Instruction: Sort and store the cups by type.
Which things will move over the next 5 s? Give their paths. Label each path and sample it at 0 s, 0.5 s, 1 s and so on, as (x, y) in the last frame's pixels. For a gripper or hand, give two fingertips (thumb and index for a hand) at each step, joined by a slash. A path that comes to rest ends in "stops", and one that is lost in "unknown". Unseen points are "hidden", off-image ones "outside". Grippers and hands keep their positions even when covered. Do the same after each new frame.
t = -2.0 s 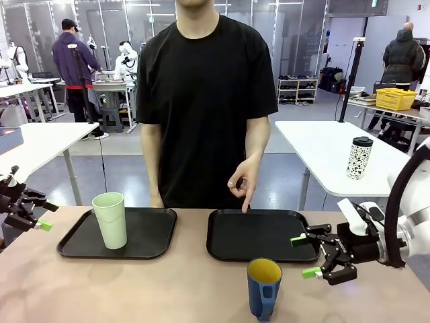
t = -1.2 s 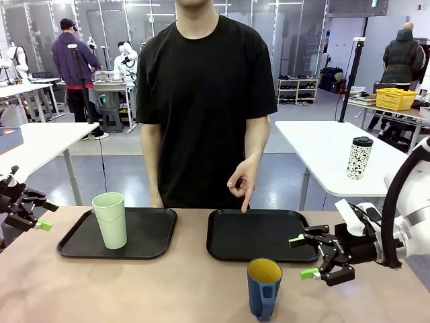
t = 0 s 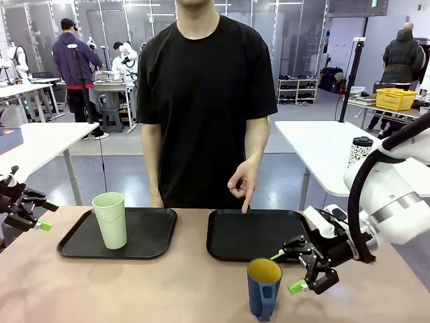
blue mug with yellow interior: (264, 288) (264, 288) (264, 288) (264, 288) (264, 288) (262, 287) (260, 286) (259, 285) (259, 286) (259, 283) (269, 270)
hand on the right: (229, 186)/(243, 213) (228, 187)/(243, 213) (228, 187)/(243, 213) (228, 187)/(243, 213) (229, 187)/(244, 213) (229, 187)/(244, 213) (229, 187)/(244, 213) (229, 187)/(244, 213) (229, 187)/(241, 210) (235, 192)/(238, 198) (251, 209)/(256, 217)
robot's right gripper: (272, 264)/(288, 289) (270, 270)/(290, 297) (267, 269)/(288, 296) (257, 267)/(278, 294) (251, 272)/(272, 299) (245, 274)/(267, 301) (242, 271)/(263, 297) (241, 272)/(262, 297) (240, 280)/(256, 298) (240, 276)/(258, 297) (254, 262)/(271, 284)

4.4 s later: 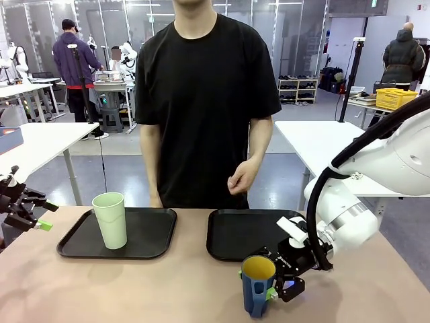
blue mug with yellow interior: (258, 285) (265, 274) (282, 253) (282, 253) (282, 246) (282, 229) (279, 222) (274, 221) (268, 220) (265, 223) (264, 225)
hand on the right: (230, 186)/(232, 192) (251, 209)/(256, 217) (249, 210)/(255, 217) (246, 211)/(251, 219) stops
robot's right gripper: (240, 278)/(258, 299) (250, 267)/(267, 288) (263, 246)/(279, 268) (264, 244)/(280, 267) (264, 239)/(280, 261) (266, 222)/(281, 239) (265, 213)/(278, 228) (259, 211)/(270, 225) (256, 213)/(265, 226) (253, 217)/(262, 230) (253, 218)/(262, 231)

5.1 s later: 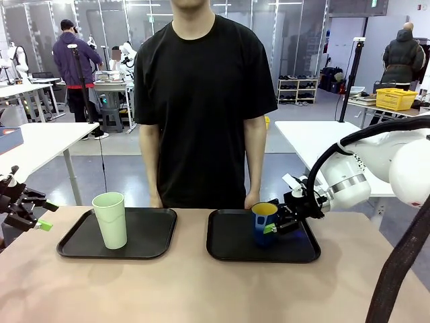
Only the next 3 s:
robot's right gripper: (253, 217)/(263, 231) (254, 217)/(265, 231) (256, 217)/(267, 231) (263, 220)/(274, 233) (279, 221)/(289, 235) (298, 223)/(306, 237) (307, 222)/(314, 237)

